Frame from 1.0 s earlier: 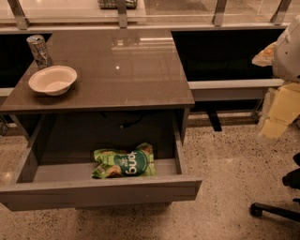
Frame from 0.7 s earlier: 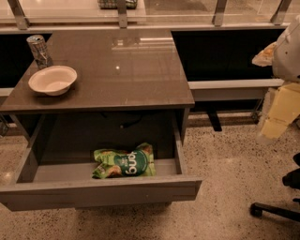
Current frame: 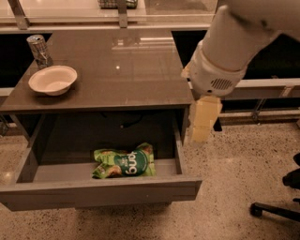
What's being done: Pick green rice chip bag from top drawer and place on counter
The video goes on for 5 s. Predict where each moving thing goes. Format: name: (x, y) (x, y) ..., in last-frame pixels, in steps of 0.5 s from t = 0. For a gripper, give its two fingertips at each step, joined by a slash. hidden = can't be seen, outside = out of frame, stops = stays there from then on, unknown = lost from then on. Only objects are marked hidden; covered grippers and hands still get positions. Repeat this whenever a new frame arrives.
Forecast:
robot gripper with yellow fingers: (197, 144)/(183, 74) (163, 157)/(151, 98) (149, 161)/(137, 113) (139, 162)/(129, 119) (128, 163)/(121, 126) (118, 162)/(114, 135) (118, 166)/(115, 144) (121, 172)/(117, 150) (122, 176)/(119, 152) (122, 172)/(120, 156) (121, 163)/(119, 150)

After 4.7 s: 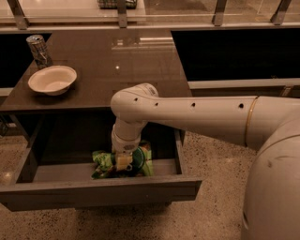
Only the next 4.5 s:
green rice chip bag: (124, 162) (126, 154) (131, 137) (135, 115) (143, 94) (147, 78) (143, 75) (141, 76) (139, 82) (139, 82)
robot gripper with yellow fingers: (121, 170)/(120, 157) (121, 159)/(119, 147) (127, 140)/(124, 127) (133, 117)/(129, 103) (140, 97)/(135, 83) (144, 82)/(140, 69) (141, 78)/(138, 66) (141, 82)/(135, 60) (146, 96)/(130, 45) (152, 96)/(135, 40)

